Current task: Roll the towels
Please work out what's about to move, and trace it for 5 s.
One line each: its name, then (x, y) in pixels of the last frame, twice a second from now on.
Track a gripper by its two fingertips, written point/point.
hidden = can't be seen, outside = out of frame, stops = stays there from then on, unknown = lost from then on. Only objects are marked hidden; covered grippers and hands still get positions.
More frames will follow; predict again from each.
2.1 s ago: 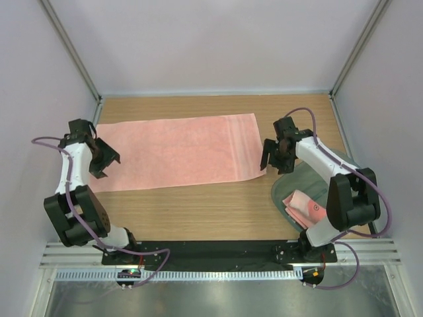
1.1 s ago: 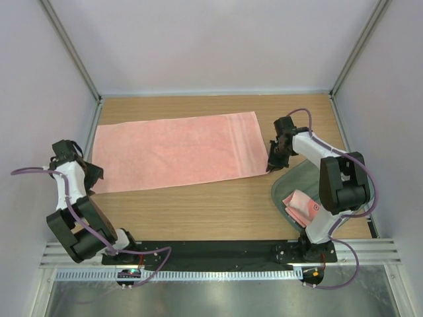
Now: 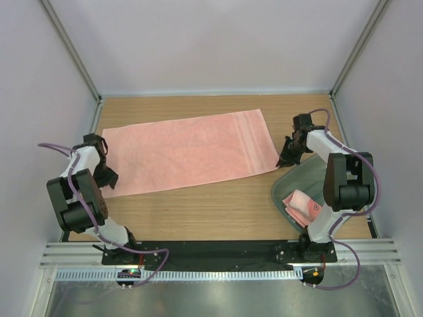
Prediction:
long pink towel: (188, 152) (187, 152) (187, 152) (186, 152) (186, 152) (186, 152) (187, 152) (189, 153) (195, 156) (201, 158) (200, 149)
robot's left gripper: (101, 197)/(111, 188) (97, 204)/(105, 196) (97, 205)/(103, 196) (95, 195)/(102, 185) (92, 194)/(99, 185) (98, 199)/(105, 190) (101, 196)/(103, 193) (103, 193)/(103, 193) (114, 184)/(114, 184) (120, 181)/(120, 181) (111, 155)/(111, 155)
robot's right gripper: (278, 166)/(279, 166) (276, 165)/(276, 166) (275, 167)/(276, 167) (275, 167)/(276, 167) (275, 167)/(276, 167) (275, 167)/(276, 167) (275, 167)/(275, 167) (275, 168)/(276, 168) (287, 162)/(288, 162) (291, 162)/(292, 162) (288, 132)/(289, 132)

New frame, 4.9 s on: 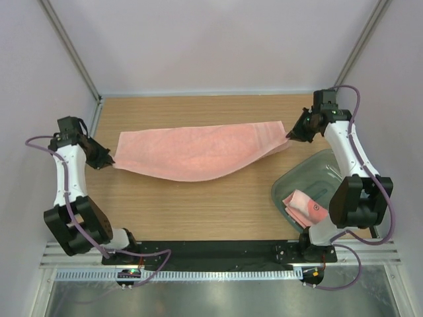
long pink towel: (200, 151) (200, 143) (202, 140) (202, 139) (202, 139) (202, 139) (202, 139) (201, 139) (207, 140) (220, 142) (209, 142)
robot's left gripper: (113, 162)/(113, 162) (112, 140)/(112, 140) (119, 125)/(119, 125) (123, 132)/(123, 132) (114, 131)/(122, 122) (112, 150)/(121, 142) (125, 173)/(134, 166) (124, 171)/(133, 164) (125, 171)/(133, 164) (130, 172)/(138, 165) (133, 179)/(142, 172)
robot's right gripper: (289, 137)/(289, 137) (284, 125)/(285, 125) (285, 118)/(286, 118) (283, 120)/(285, 121) (285, 111)/(296, 120) (286, 132)/(298, 142) (283, 137)/(294, 147) (282, 145)/(289, 151) (287, 148)/(287, 148) (310, 137)/(311, 138) (264, 106)/(265, 106)

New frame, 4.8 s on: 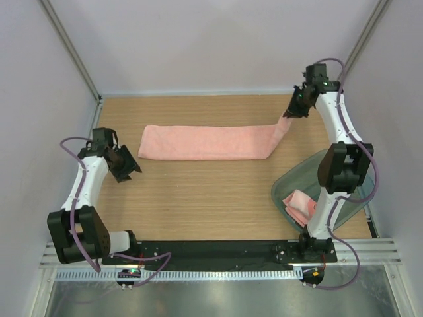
long pink towel: (212, 142) (202, 141) (190, 141) (184, 142) (183, 143) (183, 143) (183, 143) (183, 143) (184, 144) (203, 154) (210, 158)
robot's left gripper: (132, 177)/(140, 171) (130, 180)/(138, 173) (124, 178)/(133, 170) (124, 178)/(133, 171) (123, 179)/(132, 171) (123, 179)/(131, 171) (129, 175)/(137, 168) (130, 175)/(138, 168) (131, 175)/(139, 169) (136, 170)/(144, 164) (167, 154)/(176, 151)
robot's right gripper: (285, 116)/(286, 117) (234, 104)/(235, 104) (187, 111)/(188, 111) (158, 135)/(159, 135) (138, 155)/(153, 156) (169, 111)/(186, 115) (220, 160)/(234, 164) (217, 160)/(230, 164) (220, 156)/(225, 158) (243, 170)/(245, 170) (252, 167)/(270, 169)

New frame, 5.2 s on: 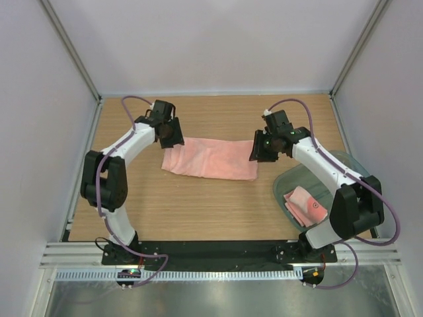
robot's left gripper: (174, 146)/(183, 143) (178, 145)/(187, 143) (184, 145)/(187, 144) (186, 144)/(186, 144) (179, 138)/(179, 138) (168, 134)/(173, 133) (160, 135)/(168, 133) (161, 168)/(168, 165) (165, 169)/(173, 166) (173, 164)/(173, 164) (171, 146)/(171, 146)
robot's right gripper: (251, 159)/(257, 160) (245, 174)/(247, 175) (245, 181)/(246, 181) (244, 182)/(244, 182) (243, 182)/(243, 182) (239, 179)/(244, 180) (228, 154)/(234, 156) (232, 159)/(237, 162) (235, 163)/(239, 165) stops

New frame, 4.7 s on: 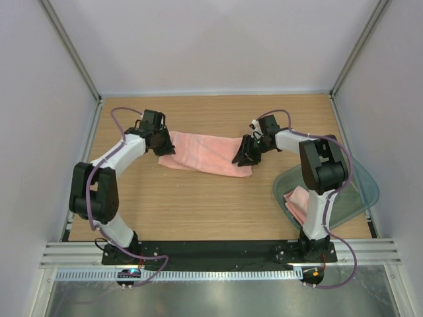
long pink towel: (207, 154) (206, 152) (202, 152) (200, 152) stops
robot's left gripper: (174, 152)/(174, 152) (167, 156)/(167, 156) (159, 158)/(160, 158) (155, 158)/(156, 158) (155, 158)/(156, 158) (155, 157)/(155, 156) (156, 153)/(157, 153) (155, 146)/(156, 145) (154, 146)/(158, 145) (150, 145)/(159, 143) (162, 126)/(172, 125)
robot's right gripper: (233, 162)/(238, 165) (234, 162)/(241, 165) (223, 153)/(231, 157) (231, 145)/(237, 150) (235, 147)/(241, 152) (217, 172)/(221, 175) (222, 179)/(226, 182) (227, 183)/(231, 186) (211, 156)/(214, 159) (210, 175)/(213, 178) (210, 168)/(213, 171)

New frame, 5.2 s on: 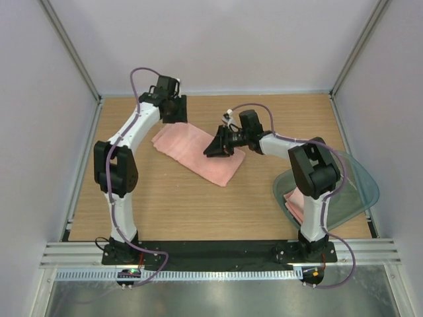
long pink towel: (198, 153) (201, 151) (199, 151) (197, 150) (197, 149) (197, 149) (197, 149) (197, 150) (203, 152) (205, 155) (208, 157)
robot's left gripper: (176, 122)/(187, 122) (187, 136)/(196, 135) (186, 136)/(196, 136) (172, 122)/(185, 124) (222, 170)/(232, 177) (224, 174)/(234, 181) (227, 175)/(232, 178) (228, 176)/(228, 176) (233, 175)/(233, 175) (232, 176)/(232, 176) (230, 183)/(230, 183)
robot's right gripper: (204, 154)/(207, 156) (204, 151)/(206, 154) (224, 150)/(227, 152) (236, 133)/(244, 137) (271, 140)/(282, 146) (272, 143)/(283, 149) (272, 143)/(283, 149) (255, 149)/(264, 158) (235, 156)/(245, 166) (240, 156)/(242, 157) (248, 155)/(248, 155)

